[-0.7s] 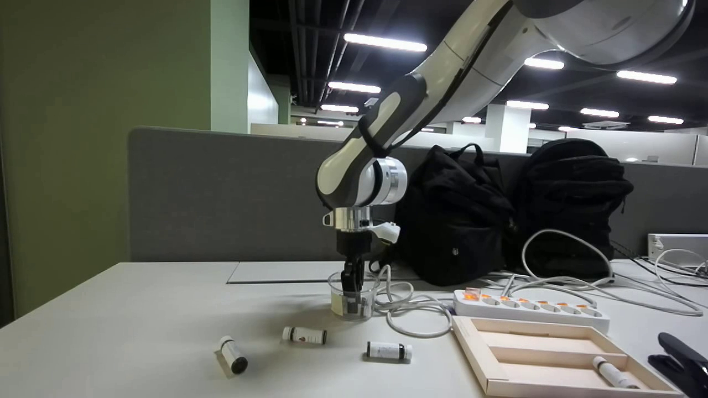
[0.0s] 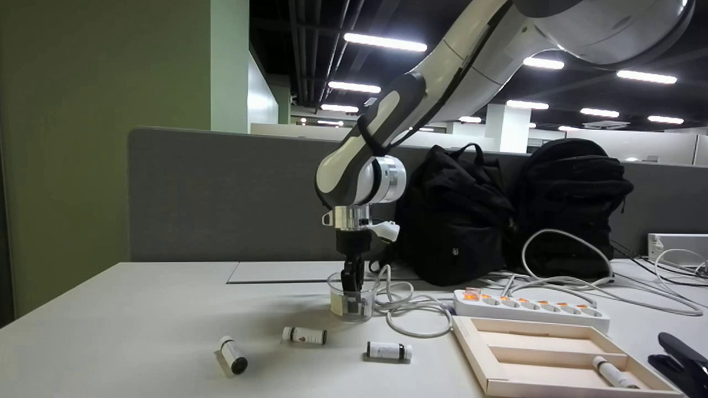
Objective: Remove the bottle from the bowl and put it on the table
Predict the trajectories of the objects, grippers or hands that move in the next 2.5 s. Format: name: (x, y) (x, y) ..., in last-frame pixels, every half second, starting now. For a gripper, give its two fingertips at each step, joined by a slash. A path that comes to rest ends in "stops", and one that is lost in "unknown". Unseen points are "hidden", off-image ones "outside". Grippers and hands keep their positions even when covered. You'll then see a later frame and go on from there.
small white bottle: (352, 306) (331, 301) (310, 296) (290, 291) (284, 302) (279, 311)
gripper: (356, 306)/(354, 311) (328, 248)/(325, 251) (320, 239)/(317, 242) (295, 290)/(292, 295) (283, 300)/(280, 306) (285, 306)/(281, 313)

